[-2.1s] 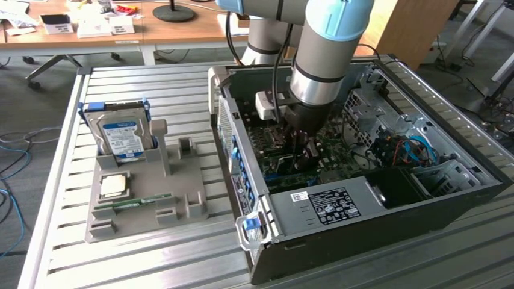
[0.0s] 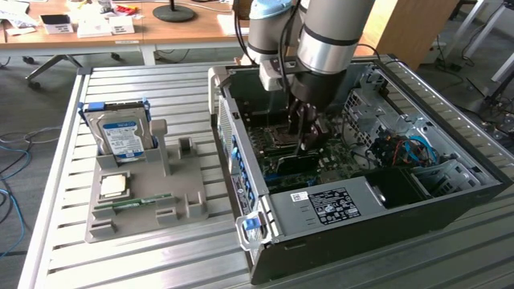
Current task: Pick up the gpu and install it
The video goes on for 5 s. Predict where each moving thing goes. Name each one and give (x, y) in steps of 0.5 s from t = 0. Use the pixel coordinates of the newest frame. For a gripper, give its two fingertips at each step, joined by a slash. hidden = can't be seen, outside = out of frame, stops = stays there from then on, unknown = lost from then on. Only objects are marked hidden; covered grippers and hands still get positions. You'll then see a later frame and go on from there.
gripper: (293, 135)/(301, 153) (294, 128)/(303, 147) (296, 123)/(305, 142) (297, 120)/(306, 138) (297, 118)/(306, 137) (297, 117)/(307, 136) (297, 117)/(307, 136) (297, 117)/(307, 136) (299, 121)/(305, 134) (300, 125)/(303, 130) (301, 127)/(302, 128)

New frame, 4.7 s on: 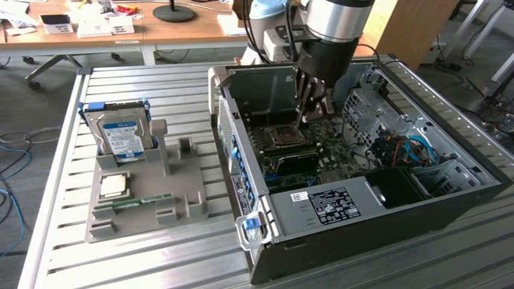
gripper: (301, 127)/(302, 128) (301, 127)/(302, 128) (301, 127)/(302, 128) (301, 130)/(301, 130) (301, 131)/(301, 131) (300, 131)/(301, 131) (300, 133)/(300, 133) (299, 134)/(300, 135) stops

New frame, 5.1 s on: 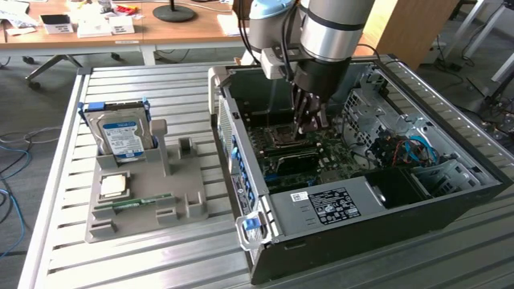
gripper: (298, 138)/(298, 138) (298, 138)/(298, 138) (297, 137)/(297, 137) (295, 138)/(295, 139) (294, 141)/(295, 141) (294, 141)/(294, 141) (295, 142)/(295, 142) (295, 142)/(295, 142) (294, 144)/(294, 145) stops

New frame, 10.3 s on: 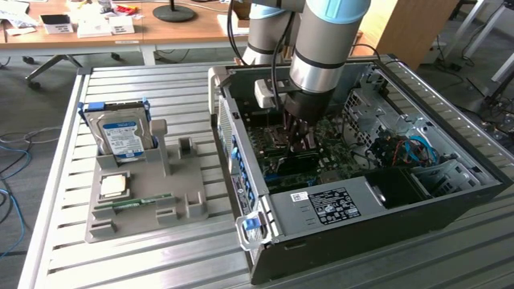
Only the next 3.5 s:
gripper: (291, 155)/(291, 155) (291, 155)/(291, 155) (290, 155)/(291, 156) (290, 155)/(291, 156) (291, 153)/(291, 154) (293, 147)/(293, 148) (296, 137)/(296, 137) (299, 127)/(299, 127)

